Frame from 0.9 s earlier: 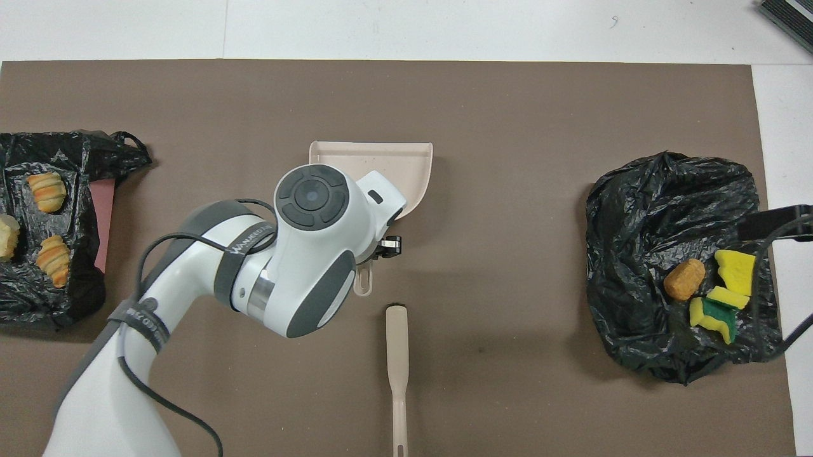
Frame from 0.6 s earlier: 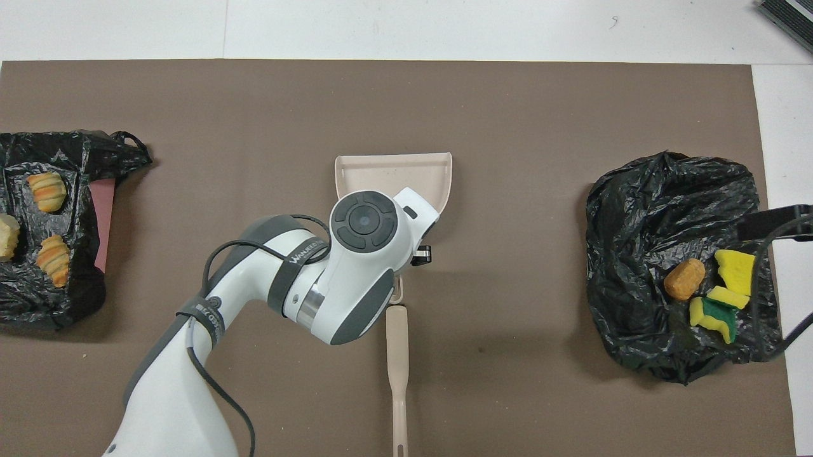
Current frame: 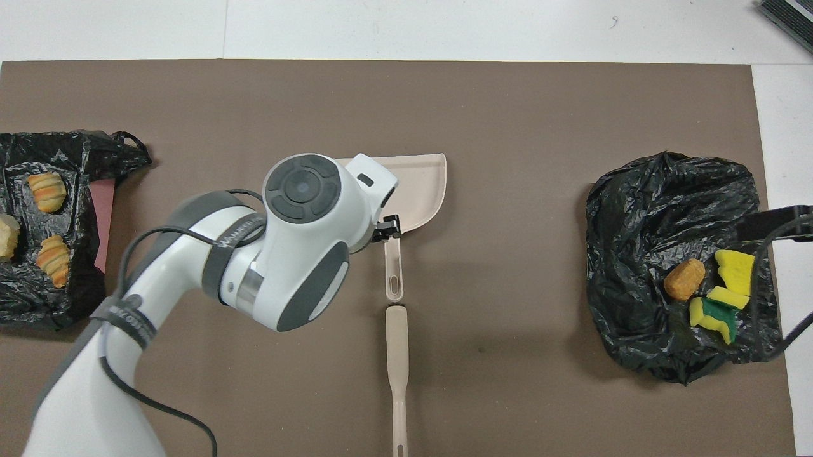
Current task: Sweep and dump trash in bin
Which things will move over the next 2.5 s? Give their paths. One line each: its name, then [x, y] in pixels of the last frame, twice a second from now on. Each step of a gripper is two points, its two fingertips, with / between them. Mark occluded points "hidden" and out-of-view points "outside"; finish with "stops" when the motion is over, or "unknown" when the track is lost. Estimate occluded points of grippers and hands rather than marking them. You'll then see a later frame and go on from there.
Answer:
robot's left gripper: [380, 235]/[339, 241] [274, 207]/[218, 208] [159, 208]/[96, 204] [118, 226]/[48, 217] [107, 228]/[36, 220] [106, 224]/[35, 216]

